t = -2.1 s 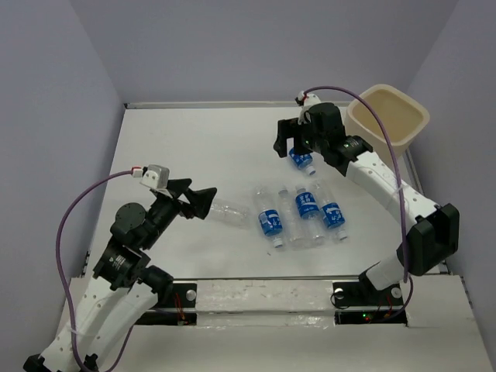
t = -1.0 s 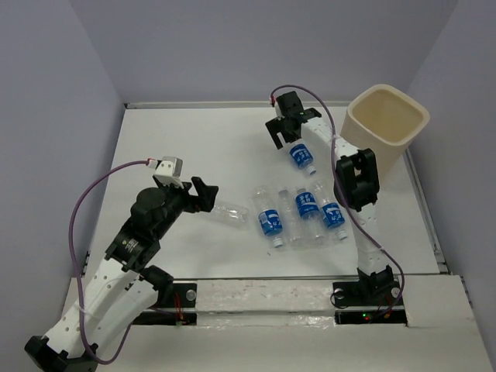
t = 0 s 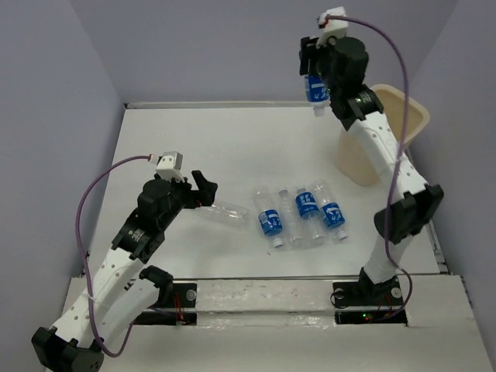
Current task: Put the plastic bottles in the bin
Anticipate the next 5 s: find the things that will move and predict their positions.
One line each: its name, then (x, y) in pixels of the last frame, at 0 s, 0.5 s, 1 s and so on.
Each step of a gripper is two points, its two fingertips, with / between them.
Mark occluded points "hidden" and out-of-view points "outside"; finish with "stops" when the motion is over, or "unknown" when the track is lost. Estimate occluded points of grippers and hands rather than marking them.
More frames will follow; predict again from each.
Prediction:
blue-label plastic bottle: (314, 76) (404, 72) (384, 114) hidden hidden (372, 136) (372, 136) (372, 136) hidden (372, 136) hidden
clear unlabeled plastic bottle: (222, 212) (222, 211) (222, 207) (226, 197) (225, 198) (215, 211) (209, 213) (243, 171) (364, 71) (408, 92) hidden
robot's left gripper: (191, 184)/(216, 184) (190, 205)/(211, 195) (188, 219)/(207, 205) (191, 212)/(209, 197) (193, 198)/(210, 182) (164, 179)/(180, 166) (161, 189)/(181, 177) (173, 190)/(193, 184) (223, 199)/(243, 196) (249, 211)/(271, 212) (258, 220)/(280, 223)
robot's right gripper: (304, 51)/(324, 46) (403, 46)/(425, 52) (386, 73)/(417, 80) (321, 81)/(348, 76) (239, 163)/(257, 152) (203, 197)/(217, 182) (191, 218)/(204, 204) (193, 183)/(203, 176) (386, 39)/(404, 45) (399, 89)/(422, 101) (378, 79)/(403, 88)

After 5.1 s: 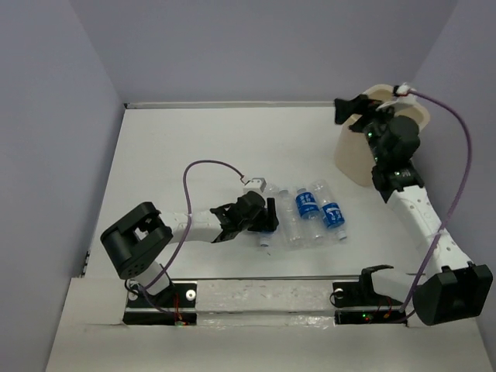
blue-label plastic bottle: (267, 215) (256, 205) (258, 194) (293, 154) (359, 111) (390, 138) hidden hidden hidden hidden hidden
clear unlabeled plastic bottle: (291, 219) (291, 219) (291, 219) (291, 219) (290, 219) (290, 219) (289, 218) (281, 218) (272, 216) (267, 209) (265, 195)
robot's left gripper: (259, 220)/(278, 221) (249, 210)/(266, 211) (255, 208)/(271, 214) (254, 205)/(276, 213) (260, 212)/(282, 217) (272, 218)/(294, 222) (282, 218)/(301, 221) (271, 220)/(286, 221) (264, 224)/(281, 228) (256, 216)/(271, 219) (256, 210)/(271, 215)
robot's right gripper: (339, 98)/(364, 102) (269, 175)/(287, 176) (254, 181)/(266, 181) (274, 138)/(281, 138) (410, 43)/(426, 49) (401, 81)/(429, 95) (327, 132)/(349, 138) (281, 188)/(300, 189) (276, 193)/(295, 194) (274, 193)/(292, 196) (258, 190)/(271, 191)

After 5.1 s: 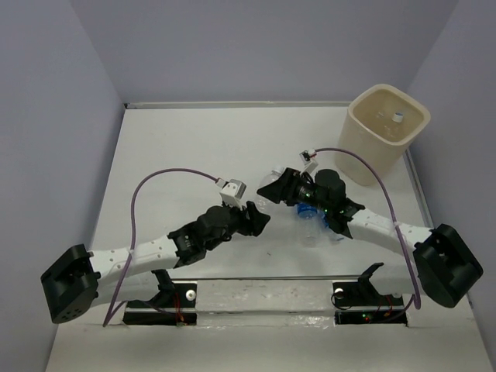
clear unlabeled plastic bottle: (265, 194) (311, 140) (379, 97) (376, 132) stops
blue-label plastic bottle: (308, 217) (305, 216) (304, 216) (306, 216) (308, 215) (308, 215) (304, 215) (296, 197) (287, 156) (400, 96) (396, 123)
robot's left gripper: (255, 210)/(270, 216) (257, 207)/(276, 216) (272, 208)/(293, 215) (282, 215)/(303, 221) (288, 218)/(309, 222) (291, 215)/(311, 216) (246, 209)/(265, 211) (199, 184)/(223, 188) (186, 191)/(212, 197) (183, 187)/(208, 194) (184, 185)/(210, 193)
robot's right gripper: (258, 189)/(268, 190) (294, 127)/(303, 128) (416, 60)/(432, 67) (388, 93)/(412, 106) (313, 161)/(335, 165) (312, 184)/(328, 186) (293, 201)/(313, 200) (284, 206)/(297, 204) (282, 154)/(295, 152) (417, 72)/(432, 79) (386, 87)/(417, 98)

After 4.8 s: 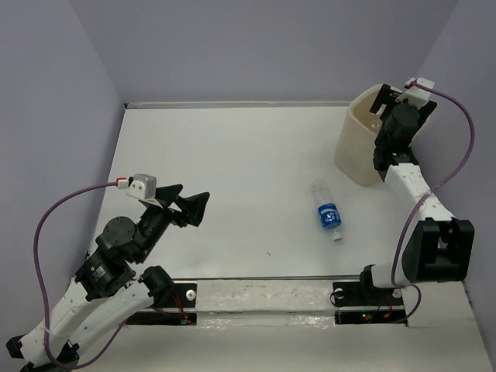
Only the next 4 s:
blue-label plastic bottle: (326, 210) (326, 210) (327, 211) (325, 184) (386, 95) (382, 95) (378, 113) stops
robot's left gripper: (183, 185)/(209, 192) (181, 184)/(207, 190) (183, 182)/(210, 188) (183, 182)/(209, 189) (183, 182)/(209, 189) (182, 182)/(208, 189) (184, 180)/(210, 187) (177, 179)/(204, 184) (164, 177)/(191, 181)
robot's right gripper: (390, 93)/(419, 104) (332, 124)/(360, 129) (310, 197)/(335, 200) (306, 185)/(321, 186) (395, 69)/(413, 77) (382, 81)/(398, 87) (386, 83)/(413, 98) (355, 104)/(378, 109) (341, 178)/(358, 162)

